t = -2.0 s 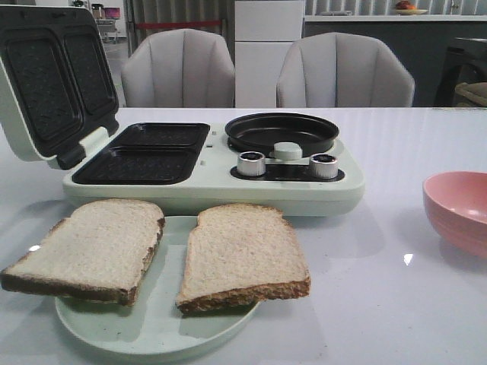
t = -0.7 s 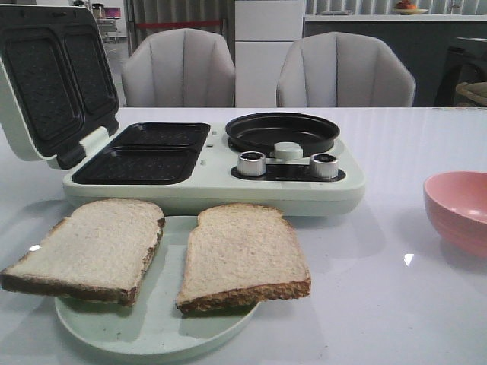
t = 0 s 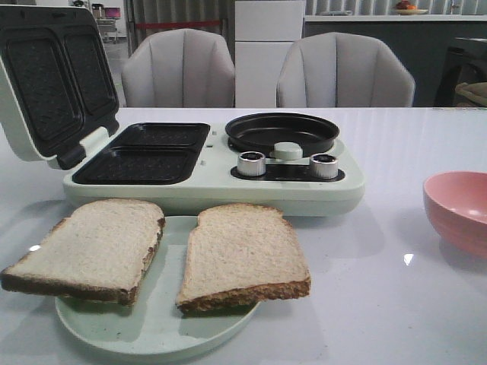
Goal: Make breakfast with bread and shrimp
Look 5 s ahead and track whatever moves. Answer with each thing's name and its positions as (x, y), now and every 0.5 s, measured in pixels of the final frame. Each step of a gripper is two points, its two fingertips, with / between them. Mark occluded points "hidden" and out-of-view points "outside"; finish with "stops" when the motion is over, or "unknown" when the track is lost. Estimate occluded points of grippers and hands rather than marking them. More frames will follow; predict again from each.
bread slice with dark crust: (91, 249) (91, 249) (91, 249) (91, 249) (91, 249) (91, 249) (91, 249) (91, 247) (91, 214) (103, 117) (142, 44)
robot's left gripper: outside outside outside outside outside (3, 197)/outside (55, 212)/(37, 286) (54, 226)/(42, 269) (32, 210)/(27, 233) outside outside/(80, 1)

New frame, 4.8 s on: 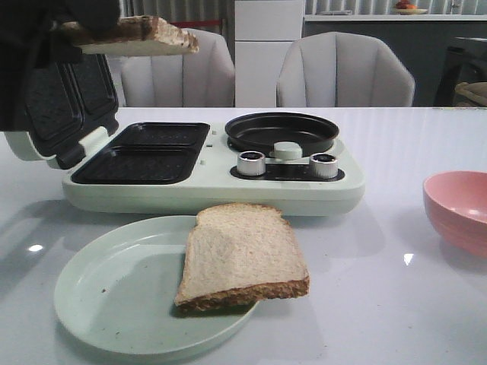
bread slice with dark crust: (128, 36) (169, 58) (168, 90) (167, 122) (167, 123) stops
robot's left gripper: outside/(46, 0) (116, 14)/(120, 30) (139, 70)/(141, 83) (139, 79)/(145, 106) (126, 76)/(131, 106) (104, 7)/(117, 47) outside outside stops
robot's right gripper: outside outside outside outside outside outside outside outside outside (419, 156)/(469, 193) (292, 261)/(341, 287)

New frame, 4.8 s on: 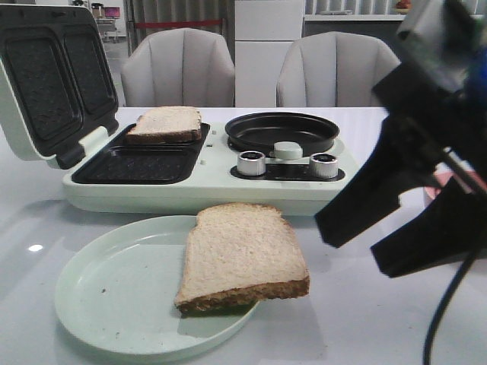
bread slice with golden crust: (243, 256) (242, 257) (241, 257) (231, 258) (208, 164) (143, 108) (139, 135) (144, 149) stops
robot's right gripper: (325, 231)/(375, 261) (276, 277)/(322, 301) (255, 261)/(296, 284) (264, 265)/(284, 277) (242, 150)/(261, 166) (150, 75)/(168, 88) (140, 131)/(167, 148) (160, 105)/(197, 135) outside/(263, 14) (406, 2)/(473, 11) outside

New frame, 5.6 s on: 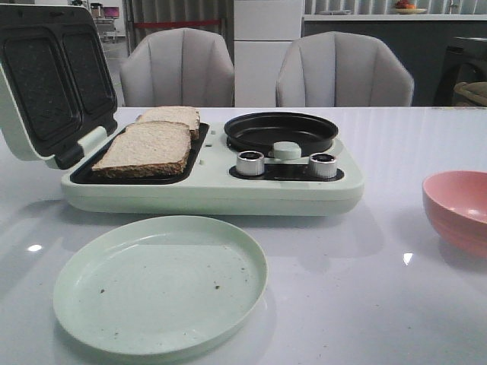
mint green sandwich maker lid: (55, 83) (55, 83) (55, 83) (55, 83) (55, 83) (58, 81) (108, 108) (141, 131) (142, 136) stops
robot's left gripper: outside outside outside outside outside outside (56, 29)/(62, 24) outside outside outside outside

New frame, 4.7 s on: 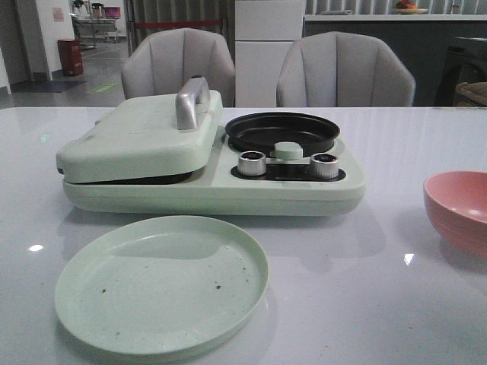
pink bowl: (478, 211) (478, 211) (478, 211) (478, 211) (450, 145) (401, 48) (317, 29) (312, 2) (367, 4) (413, 47) (450, 137)
orange shrimp: hidden hidden hidden hidden hidden (400, 64) (321, 58) (310, 21) (288, 85) (277, 119) (277, 119)
robot's right gripper: outside outside outside outside outside (443, 14)/(458, 8) outside outside outside outside outside

